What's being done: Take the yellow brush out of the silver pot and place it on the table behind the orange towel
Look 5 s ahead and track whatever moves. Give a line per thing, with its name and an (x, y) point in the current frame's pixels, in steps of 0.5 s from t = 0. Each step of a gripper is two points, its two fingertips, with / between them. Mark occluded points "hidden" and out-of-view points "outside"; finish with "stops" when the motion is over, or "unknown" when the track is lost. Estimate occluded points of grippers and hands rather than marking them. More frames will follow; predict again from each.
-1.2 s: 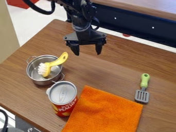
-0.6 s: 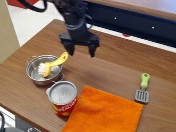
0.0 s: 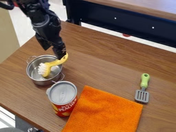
yellow brush with white bristles: (52, 65) (52, 65) (52, 65) (52, 65) (52, 64) (51, 56) (56, 48) (69, 42) (87, 51) (99, 63) (101, 66)
black robot gripper: (46, 50)/(61, 59) (31, 54)/(43, 66) (37, 62)/(46, 74) (41, 66)/(49, 78) (43, 65)/(50, 77) (42, 59)/(50, 69) (45, 54)/(55, 61) (57, 51)/(71, 56) (75, 62)/(91, 64) (87, 72)/(102, 74) (89, 74)/(103, 77)

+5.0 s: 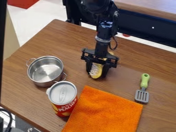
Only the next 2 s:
yellow brush with white bristles: (101, 66) (100, 72) stops
black robot gripper: (89, 74)/(103, 77) (85, 77)/(104, 82) (88, 71)/(108, 76) (93, 61)/(113, 65) (84, 58)/(103, 63)

